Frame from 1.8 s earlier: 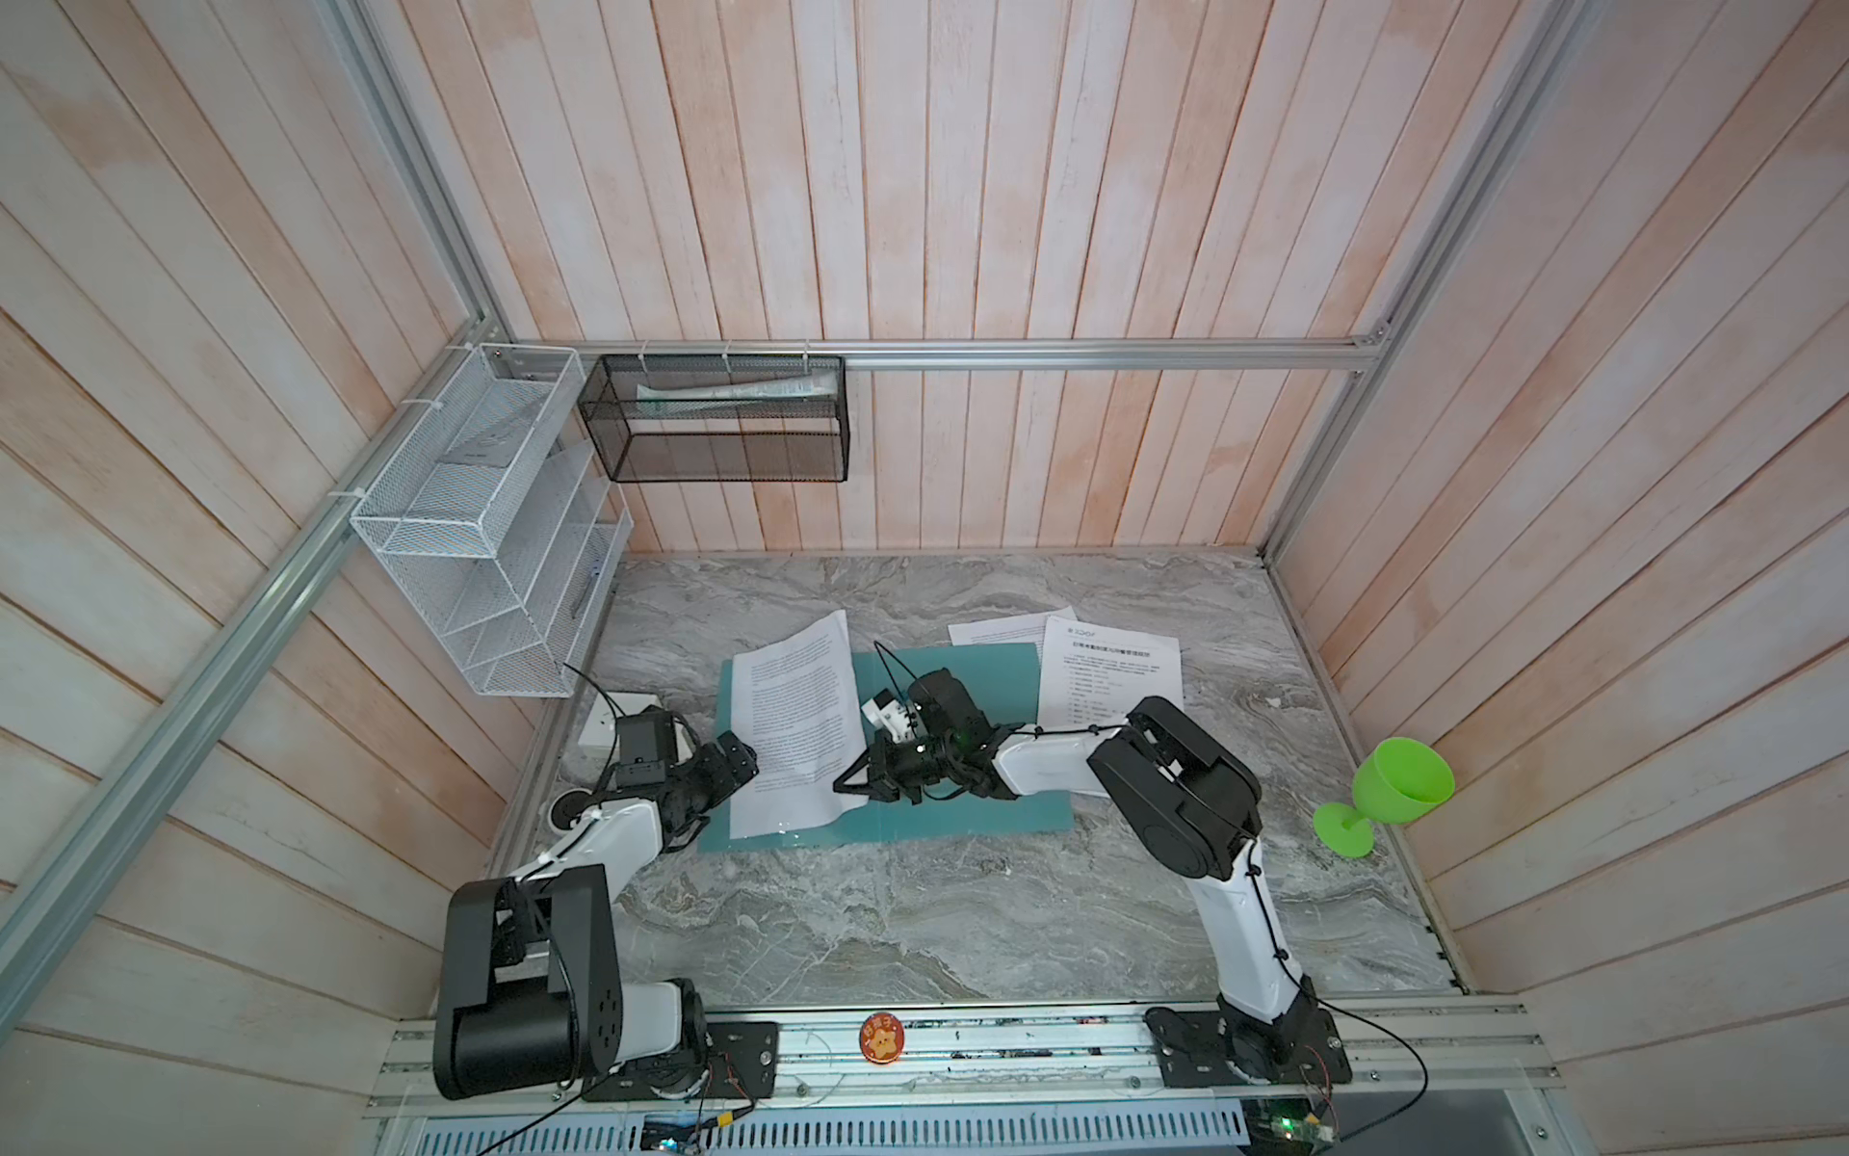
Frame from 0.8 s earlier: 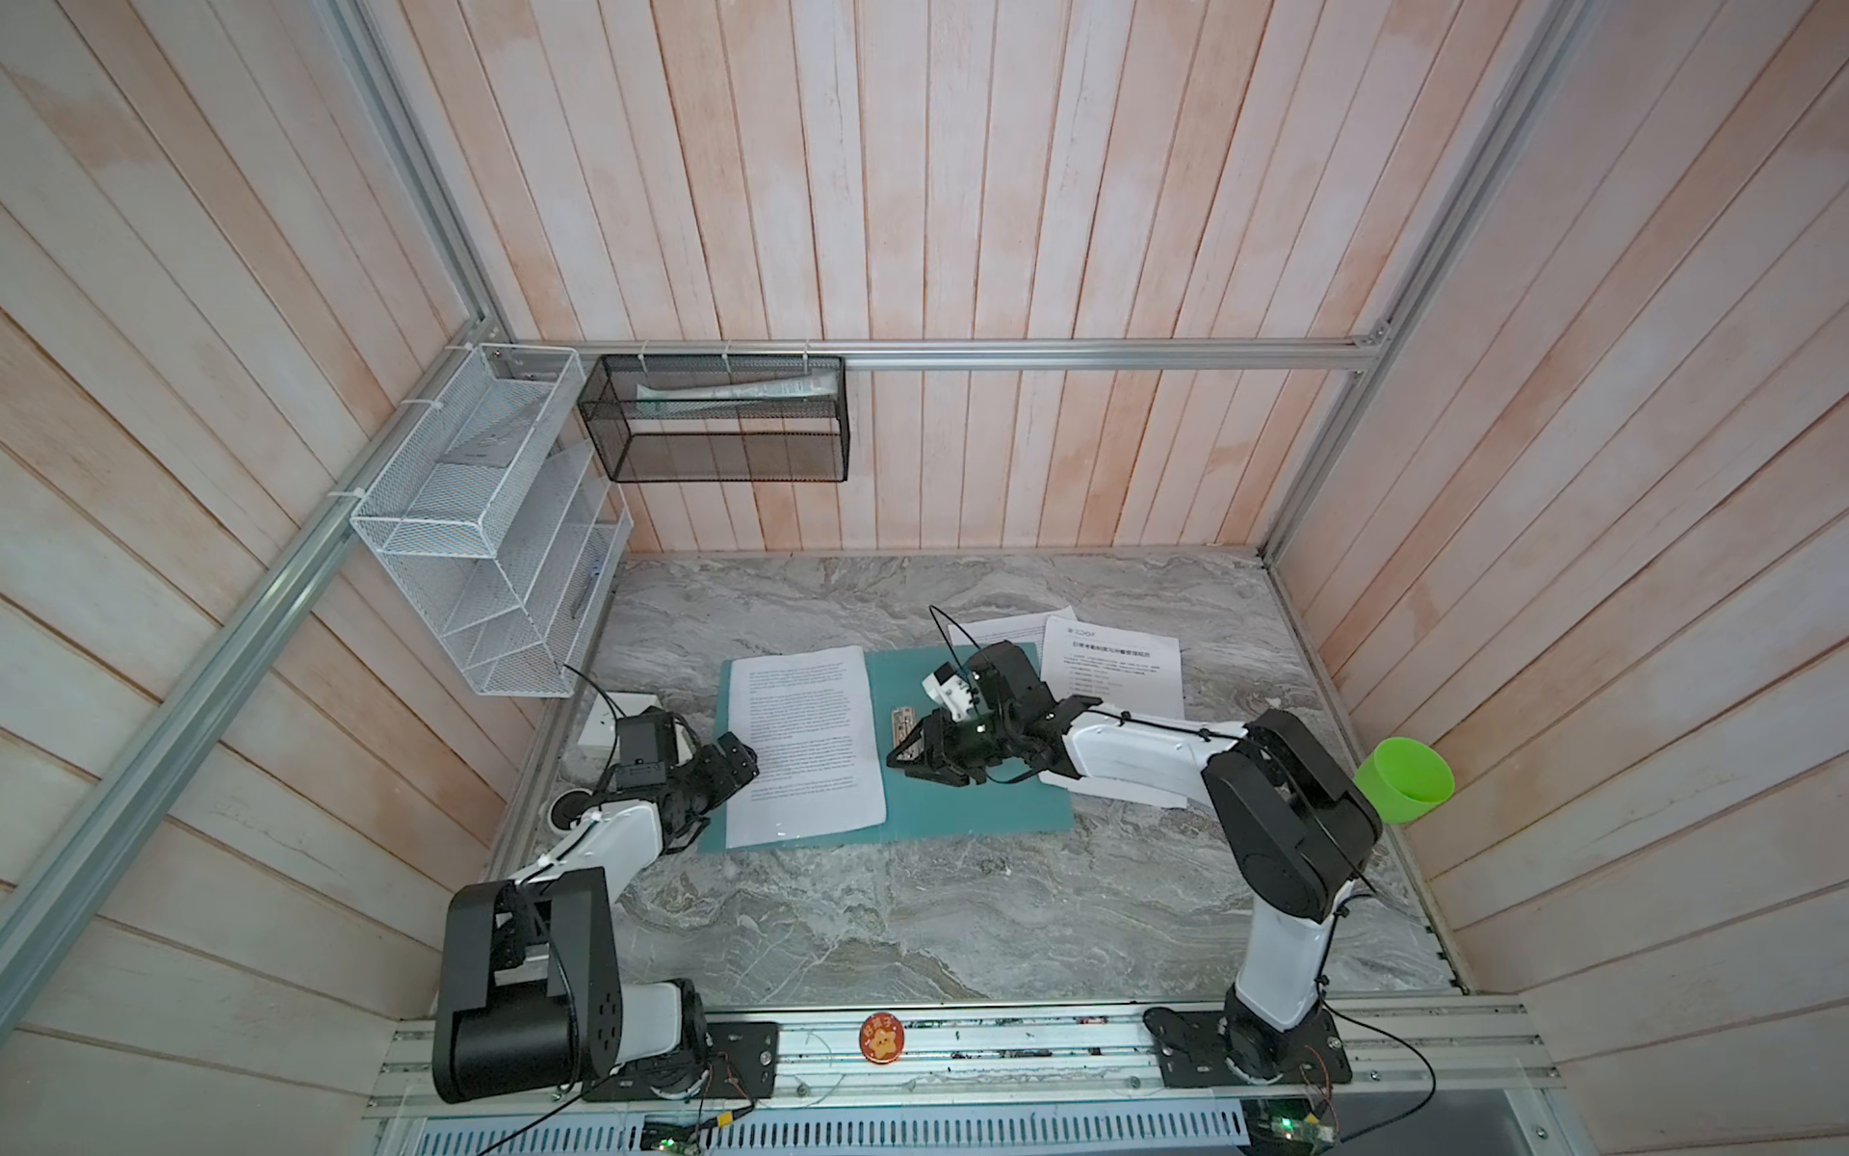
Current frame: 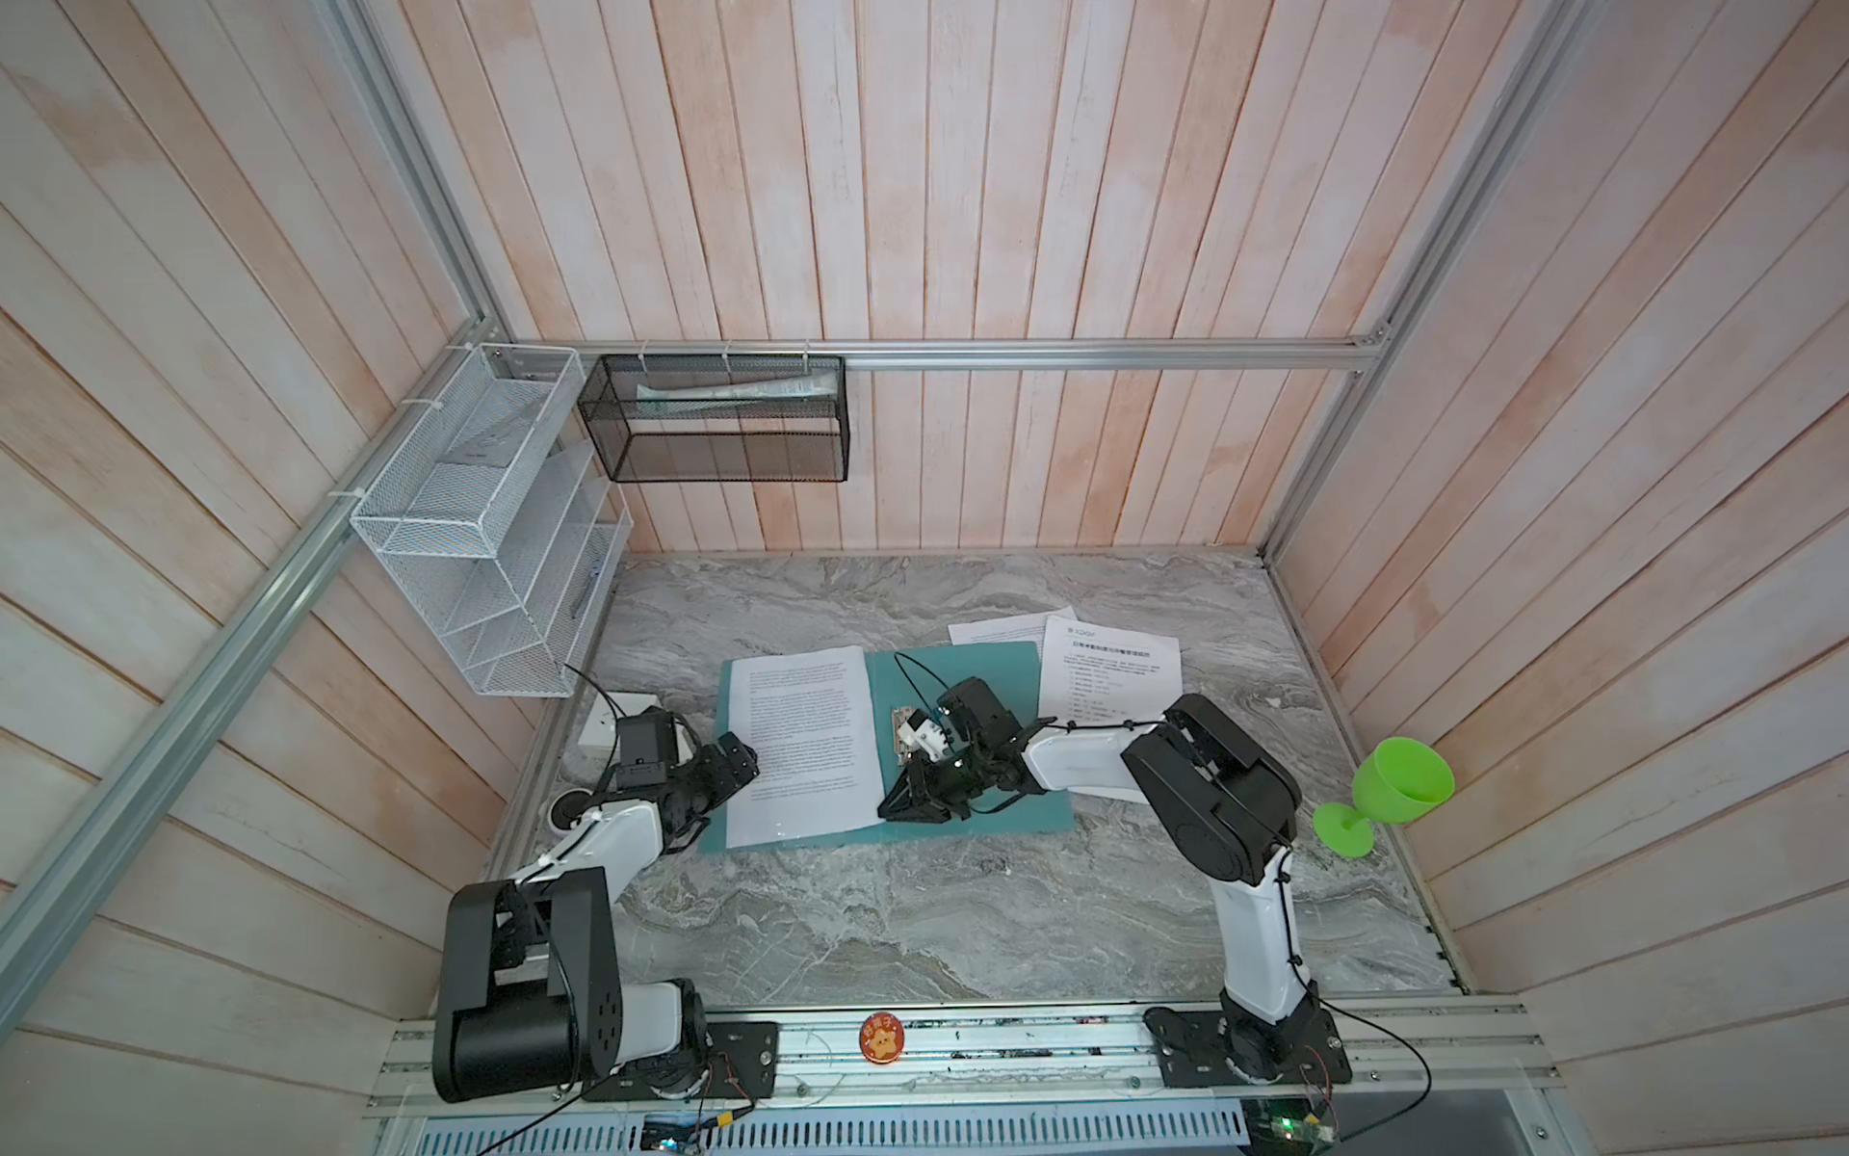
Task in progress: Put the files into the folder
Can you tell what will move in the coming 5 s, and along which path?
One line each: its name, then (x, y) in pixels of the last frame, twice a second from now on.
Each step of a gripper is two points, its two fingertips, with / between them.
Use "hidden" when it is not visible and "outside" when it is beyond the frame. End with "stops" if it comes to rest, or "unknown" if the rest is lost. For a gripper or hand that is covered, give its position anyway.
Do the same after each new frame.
robot's left gripper: (705, 796)/(755, 756) (707, 795)/(757, 756) (708, 795)/(757, 756) (708, 796)/(758, 757) (708, 797)/(759, 758) (708, 797)/(759, 758) (707, 797)/(758, 757) (703, 755)/(757, 717) (786, 762)/(840, 741) (787, 822)/(840, 798) (788, 825)/(840, 801)
robot's right gripper: (879, 813)/(887, 816) (869, 831)/(869, 831) (850, 831)/(850, 831) (850, 815)/(862, 818) (857, 706)/(870, 709) (857, 719)/(867, 721) (868, 715)/(878, 717) (923, 679)/(931, 680) (931, 736)/(935, 737) (914, 741)/(920, 743) (917, 740)/(921, 742)

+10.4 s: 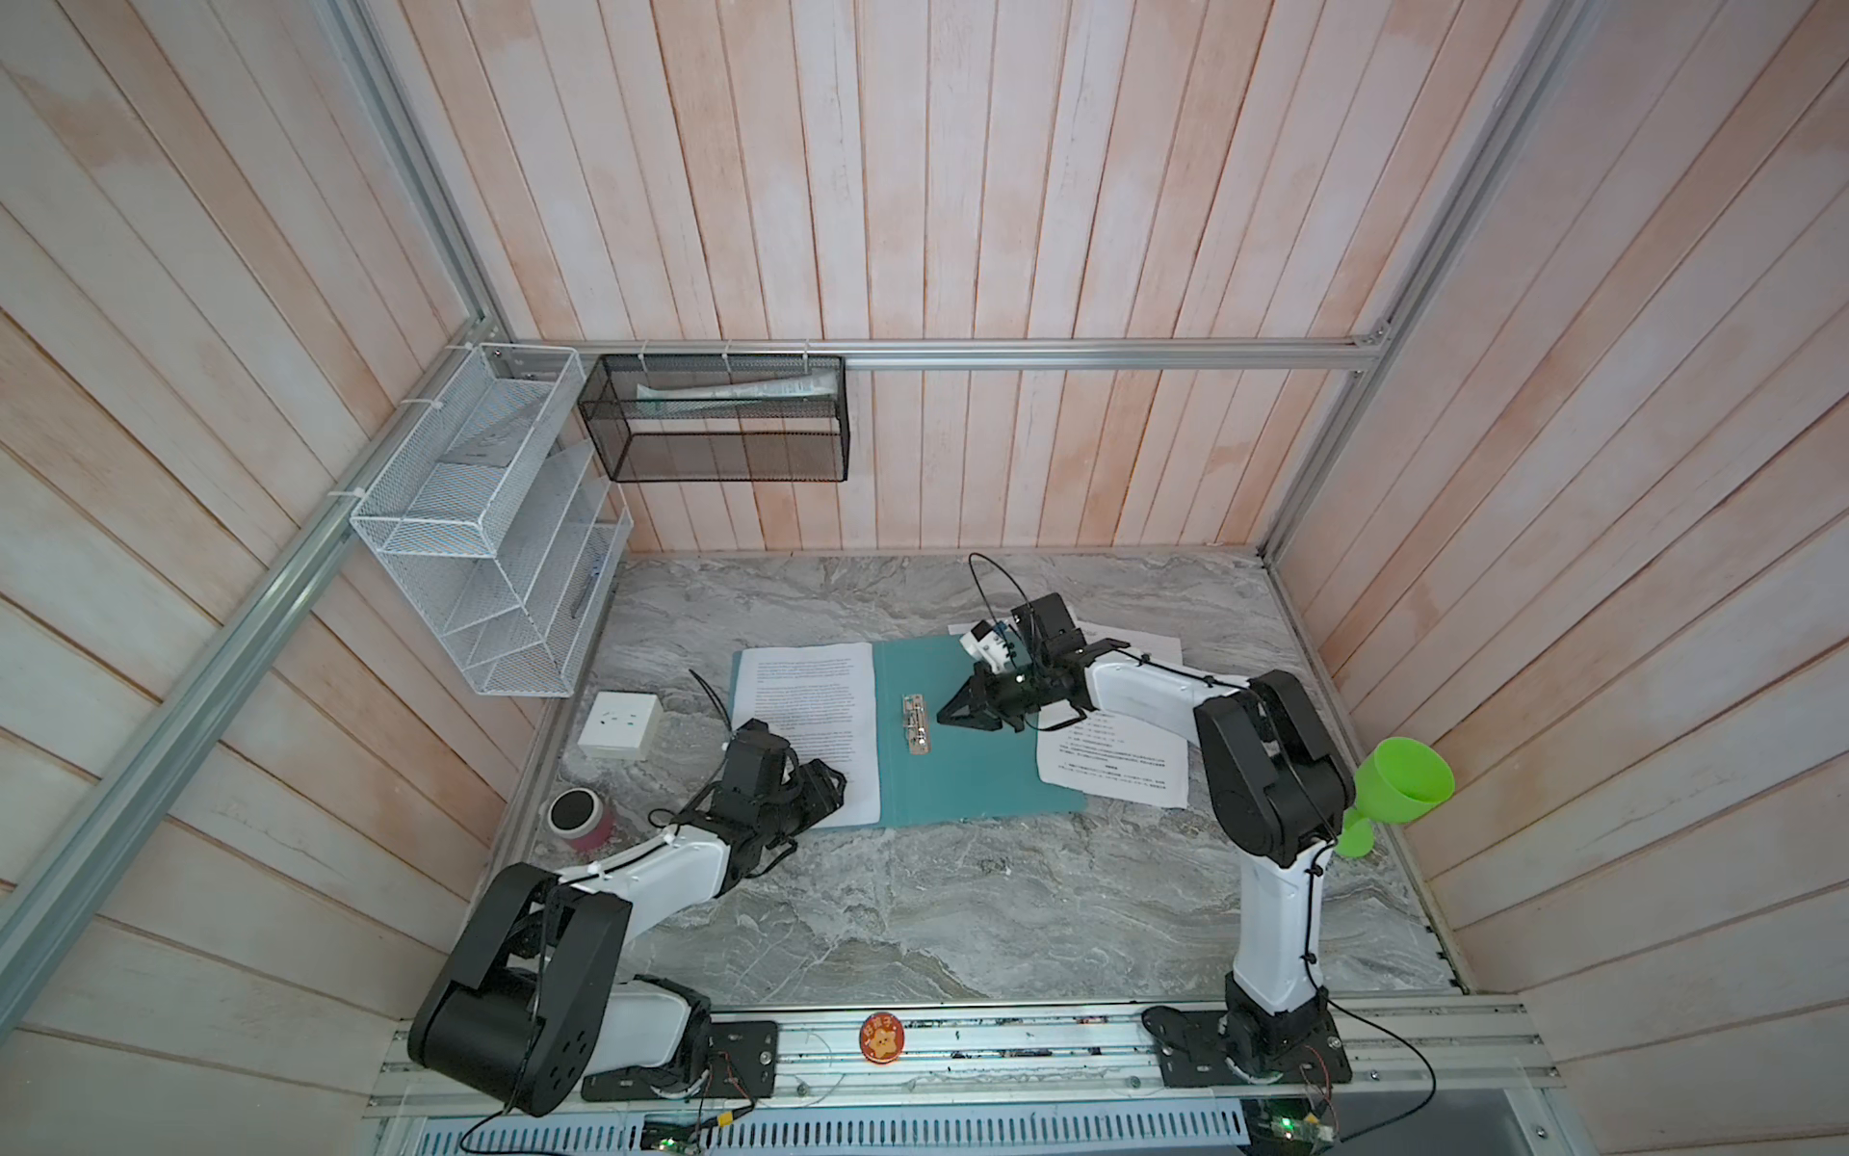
sheet with bold heading: (1112, 711) (1112, 711) (1112, 711) (1112, 711) (1112, 711) (1112, 711) (1111, 711) (1110, 711) (1124, 680) (1050, 645) (1003, 678)
robot's left gripper: (809, 805)/(842, 783) (807, 806)/(842, 784) (805, 806)/(843, 784) (784, 785)/(845, 759) (819, 702)/(880, 687) (860, 721)/(914, 712) (872, 724)/(923, 717) (873, 725)/(923, 718) (871, 729)/(921, 721) (863, 725)/(913, 715) (827, 735)/(876, 720)
robot's right gripper: (938, 718)/(938, 718) (904, 744)/(905, 744) (910, 615)/(912, 616) (1005, 582)/(1062, 585) (1116, 649)/(1169, 670) (1178, 697)/(1207, 723) (1173, 722)/(1183, 738) (1162, 734)/(1162, 735) (1172, 693)/(1172, 693) (1079, 602)/(1079, 602) (1040, 656)/(1040, 656)

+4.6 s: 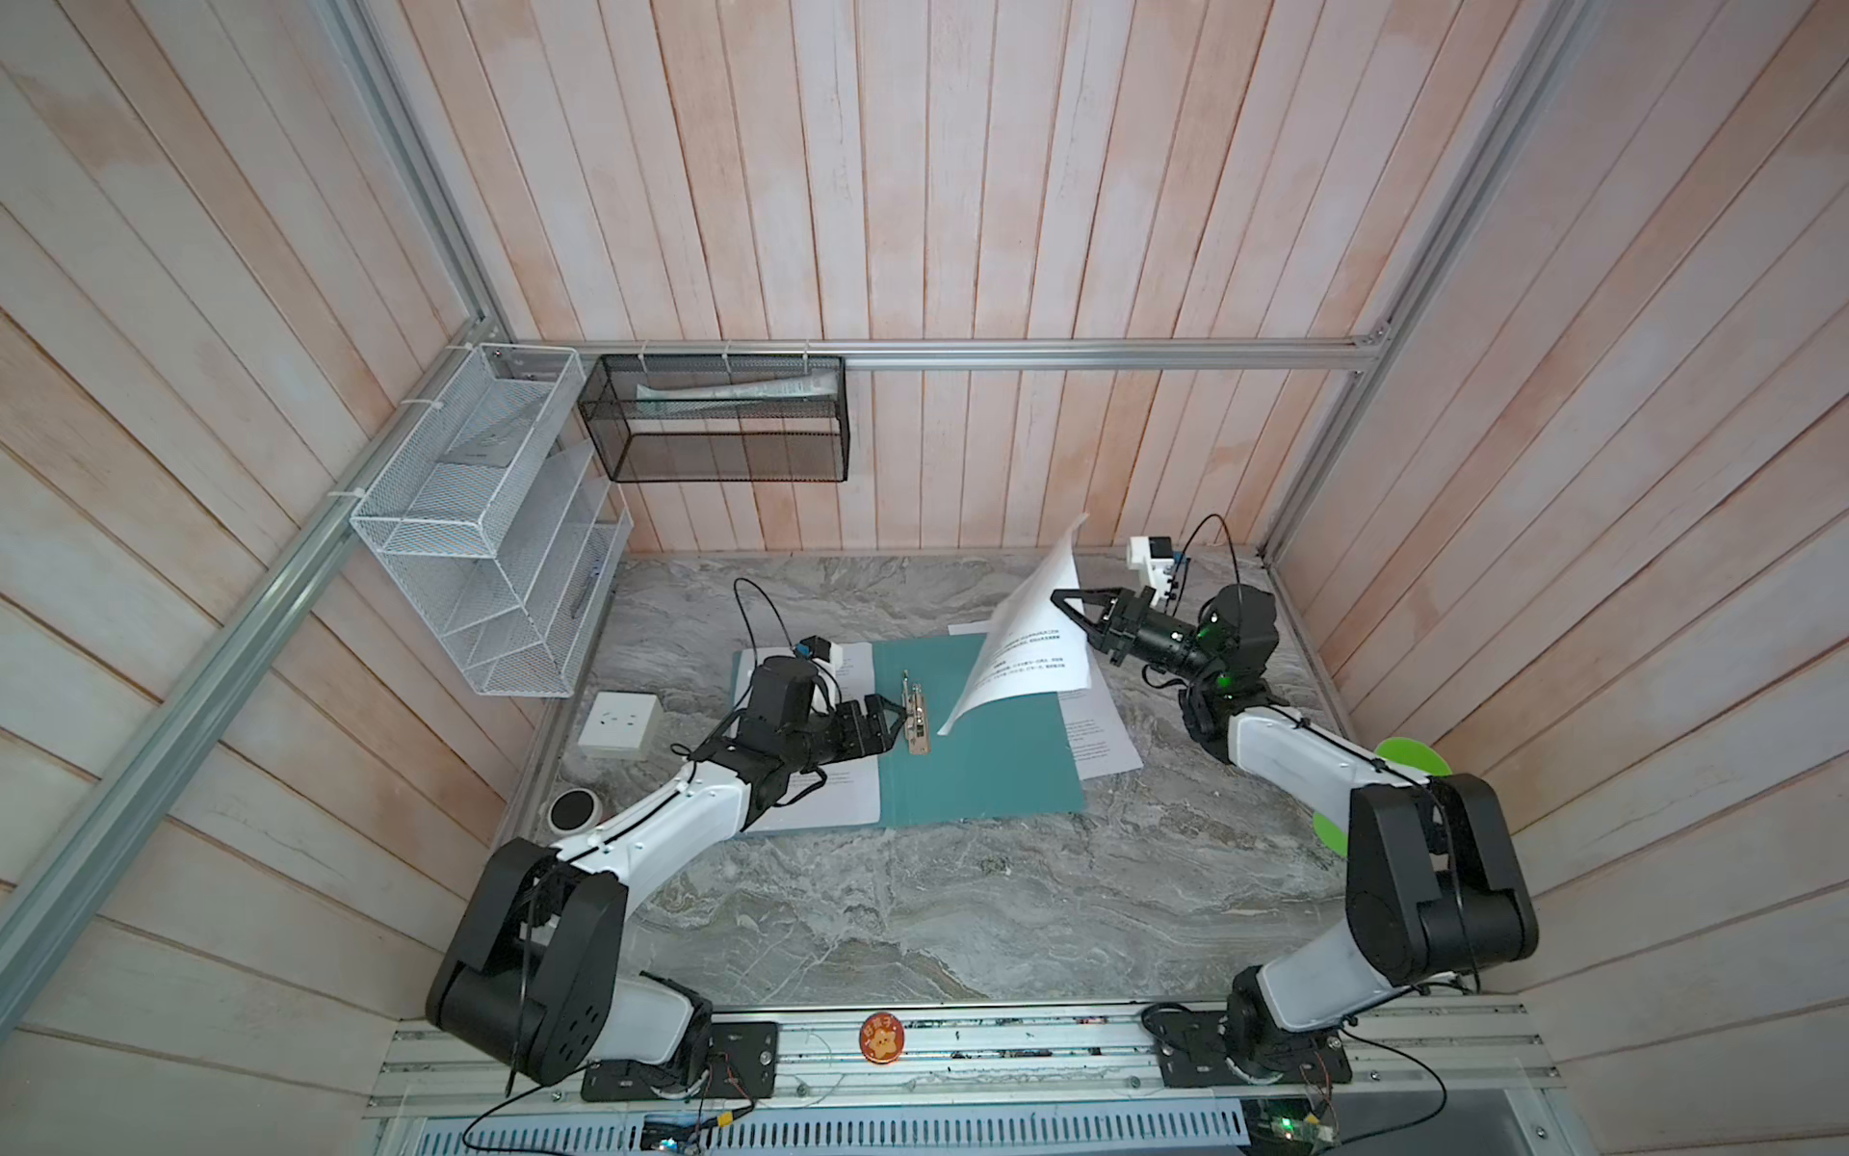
sheet with bold heading: (1026, 639) (997, 688) (985, 719) (990, 731) (993, 734) (992, 727) stops
robot's left gripper: (855, 725)/(904, 714) (827, 737)/(876, 722) (827, 743)/(876, 728) (827, 746)/(876, 731) (828, 747)/(876, 732) (828, 749)/(876, 733) (828, 752)/(876, 736) (832, 756)/(879, 740) (832, 755)/(879, 739) (831, 753)/(879, 737) (851, 737)/(899, 725)
robot's right gripper: (1056, 595)/(1056, 595) (1037, 691)/(1037, 691) (1043, 732)/(1043, 732) (1044, 753)/(1044, 753) (1048, 759)/(1048, 759) (1051, 756)/(1051, 757) (1042, 737)/(1042, 737) (1038, 732)/(1038, 732) (1032, 732)/(1044, 734) (1087, 697)/(1108, 701) (1151, 761)/(1174, 778)

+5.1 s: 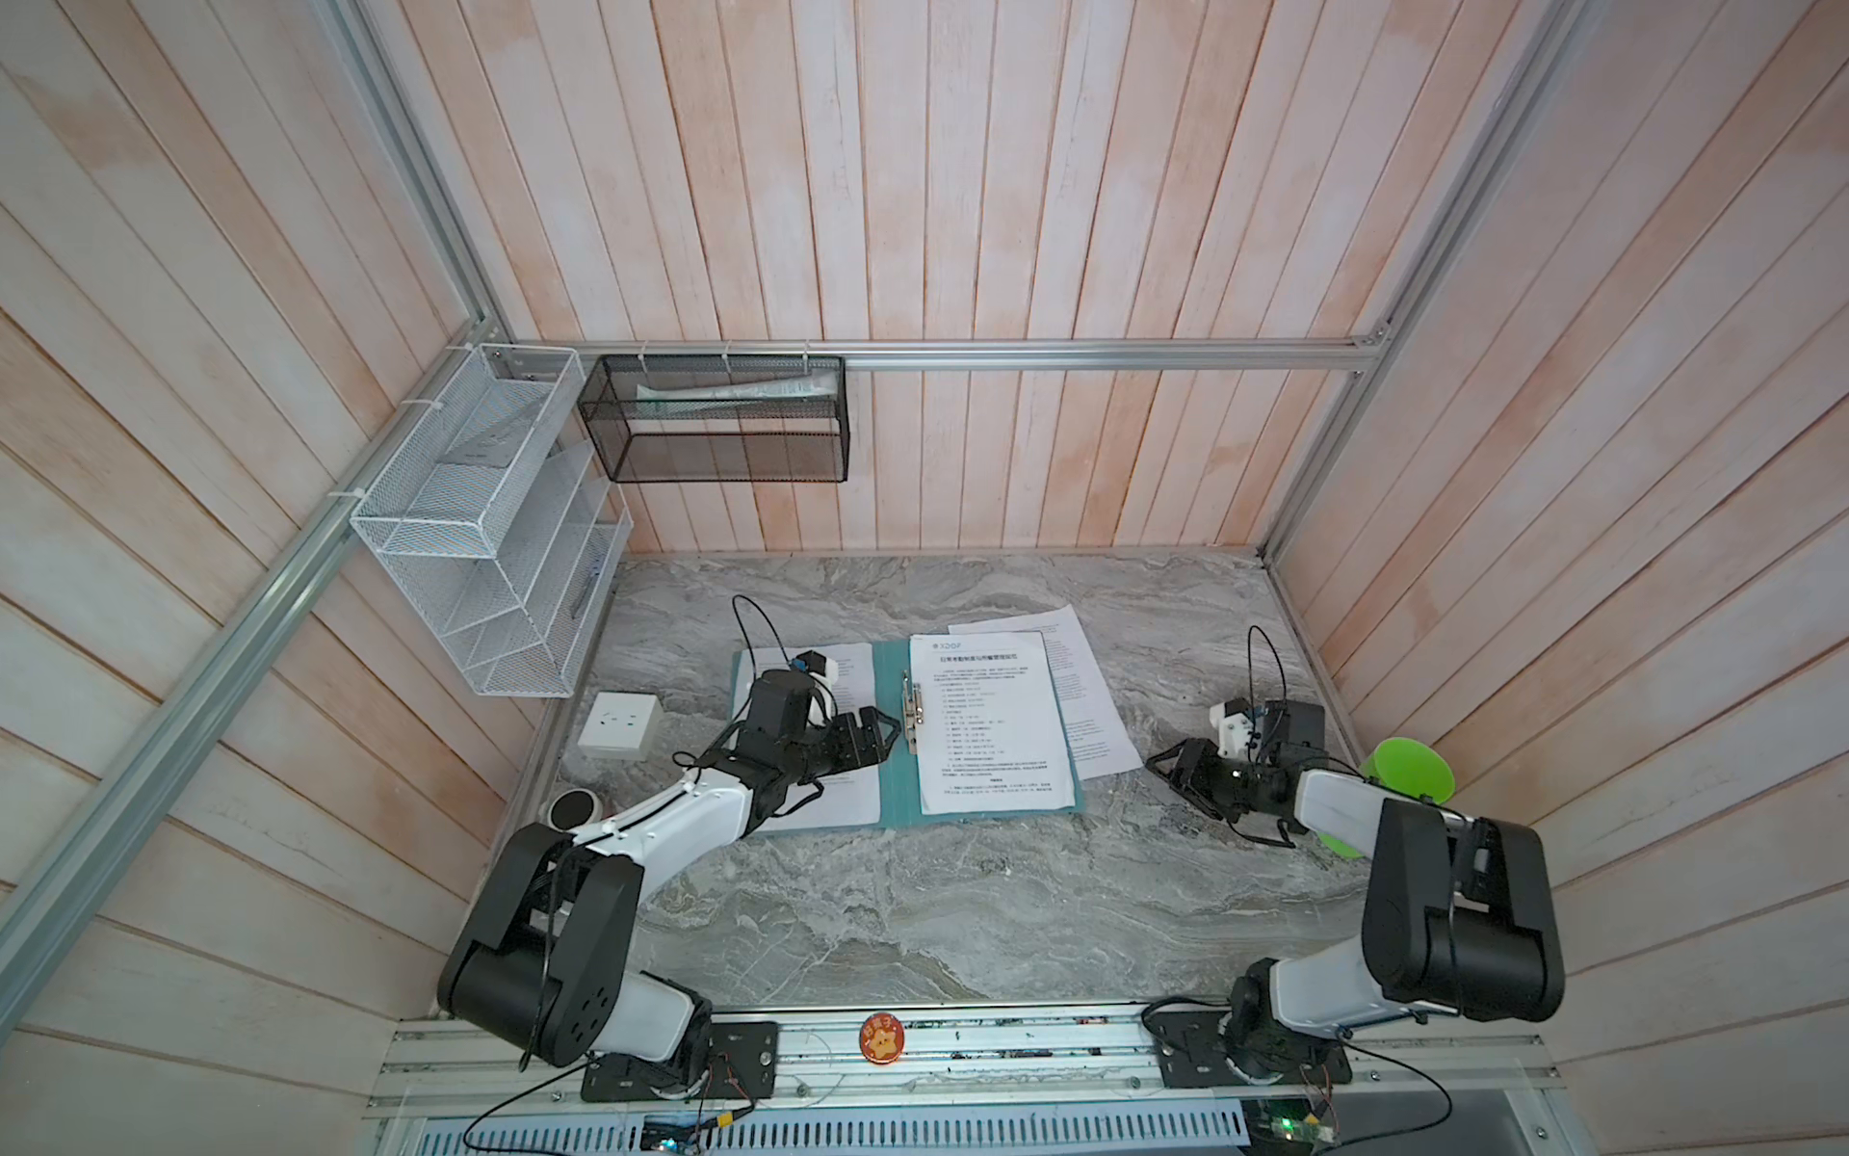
sheet with text paragraphs: (1040, 694) (1040, 694) (1040, 692) (1042, 687) (1058, 655) (1063, 573) (1026, 637) (998, 697) (995, 705) stops
robot's right gripper: (1149, 763)/(1170, 781) (1127, 746)/(1138, 763) (1103, 734)/(1107, 744) (1093, 713)/(1093, 713) (1088, 653)/(1088, 653) (1115, 591)/(1115, 591) (1068, 657)/(1068, 658) (1048, 727)/(1048, 728) (1038, 743)/(1039, 743) (1041, 754)/(1042, 754) (1038, 739)/(1038, 739)

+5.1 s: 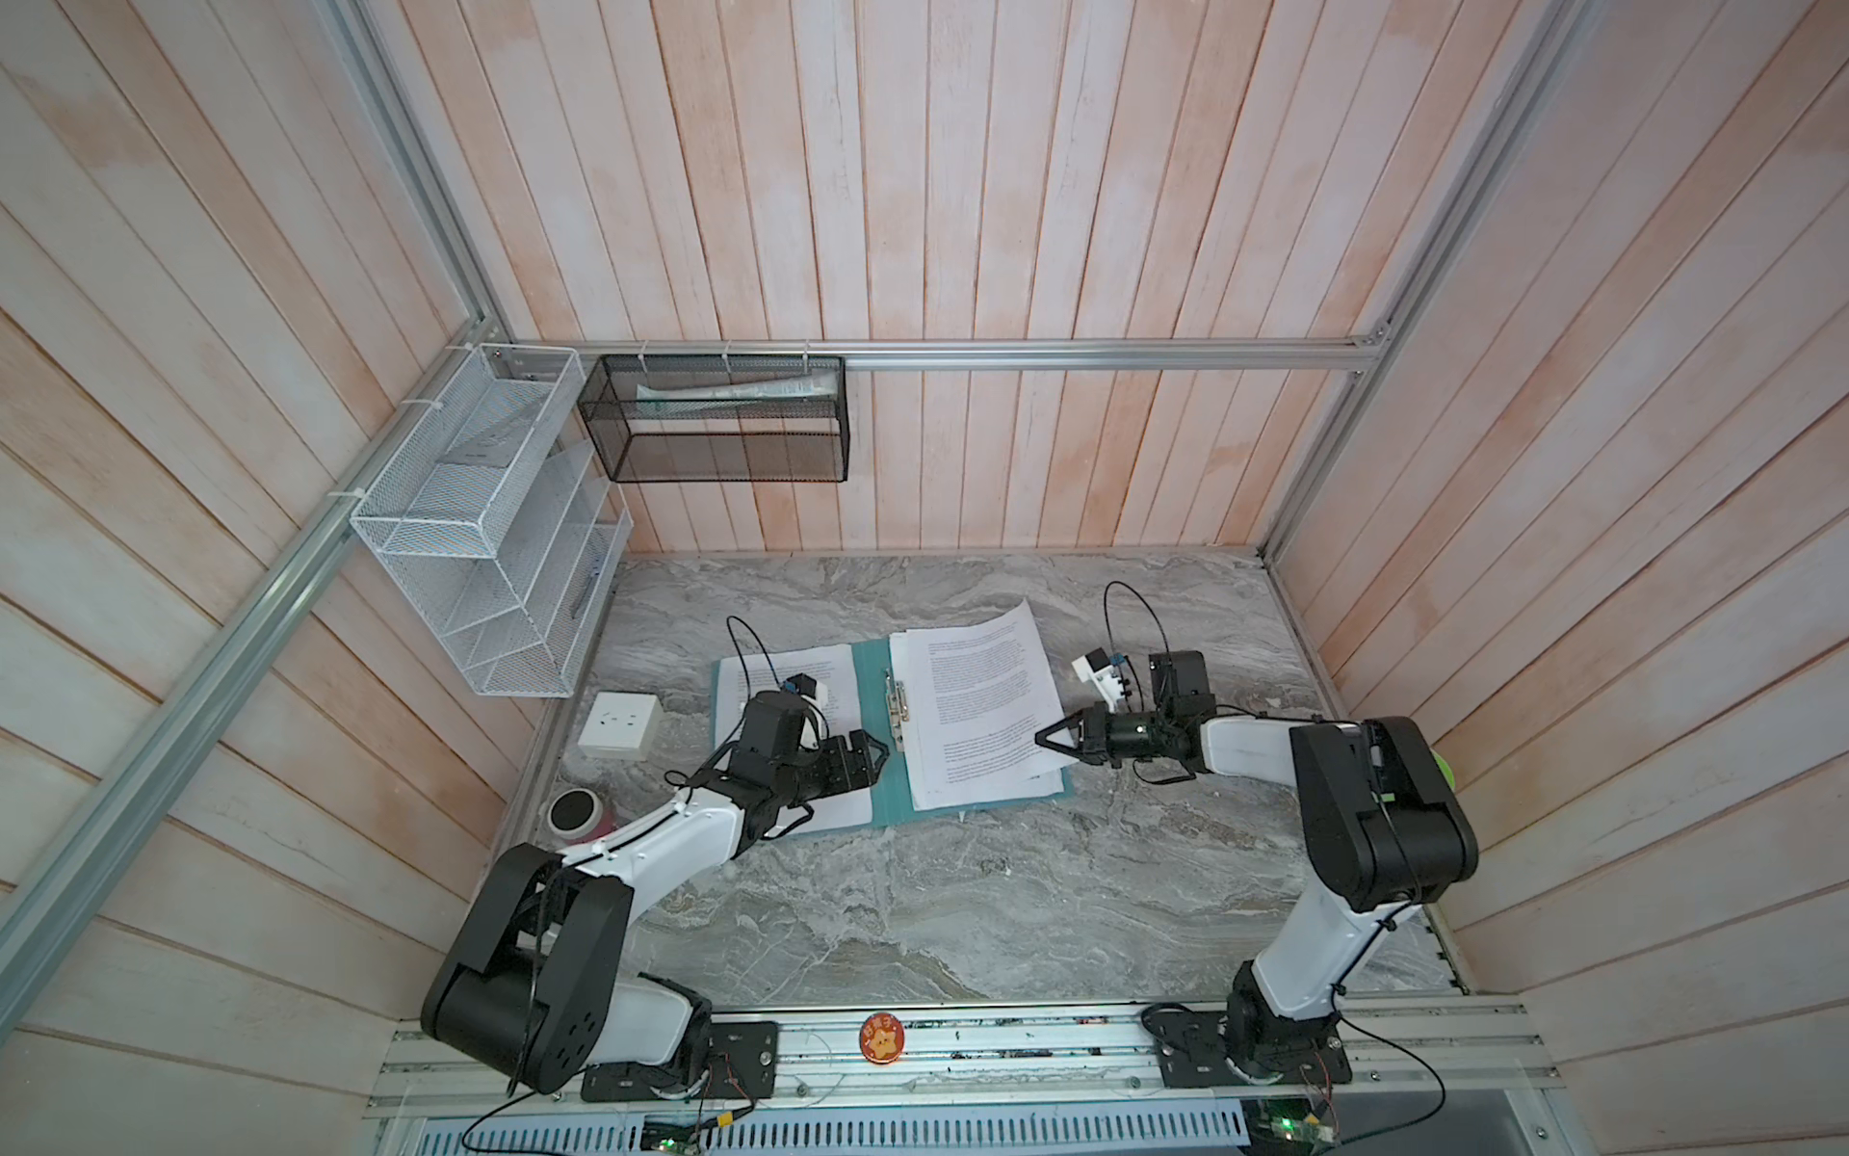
robot's right gripper: (1037, 738)/(1037, 738) (1029, 746)/(1029, 747) (1030, 759)/(1030, 759) (1033, 752)/(1033, 752) (1027, 761)/(1027, 761) (1023, 747)/(1045, 753) (1050, 724)/(1080, 729) (1033, 696)/(1052, 699) (1016, 688)/(1035, 690) stops

